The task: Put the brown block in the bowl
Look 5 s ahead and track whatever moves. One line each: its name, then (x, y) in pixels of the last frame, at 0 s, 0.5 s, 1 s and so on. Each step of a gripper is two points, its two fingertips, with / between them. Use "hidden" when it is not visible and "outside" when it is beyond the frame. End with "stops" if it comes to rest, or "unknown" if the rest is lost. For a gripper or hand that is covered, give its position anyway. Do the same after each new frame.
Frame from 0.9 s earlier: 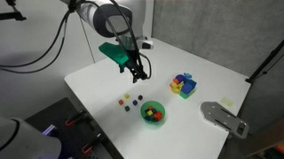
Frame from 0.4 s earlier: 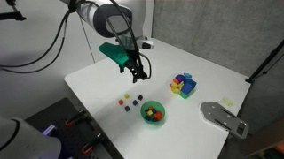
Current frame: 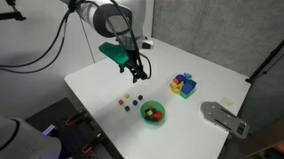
dark brown block: (140, 98) (140, 98) (140, 98) (140, 98) (140, 98) (140, 98) (140, 98) (140, 97) (141, 96) (141, 96) (146, 96)
gripper: (134, 83)/(122, 73) (133, 82)/(121, 73) (133, 77)/(122, 69) (133, 78)/(124, 71) (134, 83)/(125, 77) (140, 89)/(131, 83) (145, 95)/(137, 89) (145, 98)/(136, 93) (142, 99)/(137, 96) (142, 97)/(139, 96) (146, 92)/(144, 91)

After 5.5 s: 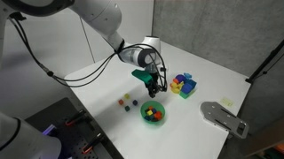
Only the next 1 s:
dark brown block: (152, 95) (155, 114) (155, 115)
gripper: (154, 97)/(151, 95) (157, 106)/(151, 101) (155, 97)/(144, 89)

